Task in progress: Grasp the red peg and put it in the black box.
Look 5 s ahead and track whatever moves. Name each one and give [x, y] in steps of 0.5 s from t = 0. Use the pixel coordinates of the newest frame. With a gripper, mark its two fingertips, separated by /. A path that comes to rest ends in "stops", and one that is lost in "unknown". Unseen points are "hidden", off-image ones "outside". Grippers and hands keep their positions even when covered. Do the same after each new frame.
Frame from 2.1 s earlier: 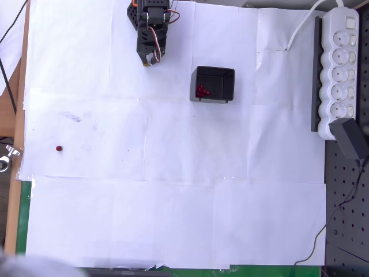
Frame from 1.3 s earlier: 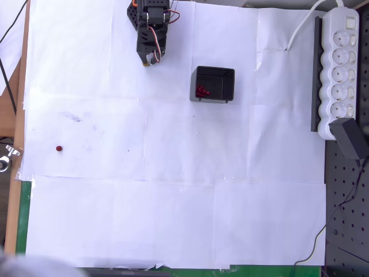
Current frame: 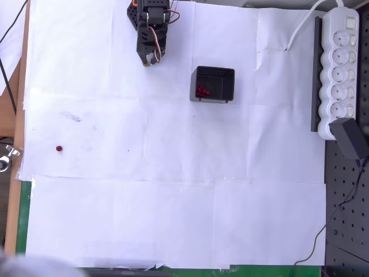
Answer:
black robot gripper: [146, 65]/[150, 65] [146, 65]/[150, 65] [146, 65]/[150, 65] [130, 75]/[134, 75] [113, 84]/[117, 85] [97, 94]/[101, 96] [82, 108]/[94, 115] [67, 122]/[86, 135] [57, 133]/[82, 148] [51, 141]/[79, 156] [50, 142]/[78, 157]

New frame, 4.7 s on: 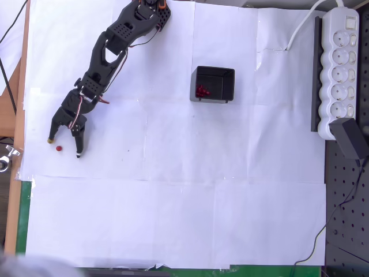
small red peg: [59, 148] [59, 148] [59, 148] [59, 148] [59, 148] [59, 148] [53, 145] [64, 140] [97, 130] [172, 105] [211, 81]
black robot gripper: [50, 142]/[78, 157] [50, 143]/[78, 158] [51, 145]/[80, 159] [52, 147]/[77, 159] [51, 145]/[70, 158] [49, 144]/[63, 154] [48, 142]/[56, 149] [60, 139]/[67, 143] [93, 130]/[101, 132] [169, 105]/[177, 104] [206, 82]/[216, 80]

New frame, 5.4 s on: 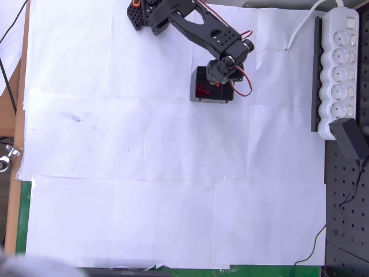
small red peg: [218, 84] [207, 87] stops
black robot gripper: [213, 83]/[223, 81] [213, 85]/[247, 76] [196, 88]/[218, 81] [172, 88]/[179, 85] [154, 83]/[159, 82] [148, 70]/[153, 70] [146, 67]/[151, 67] stops

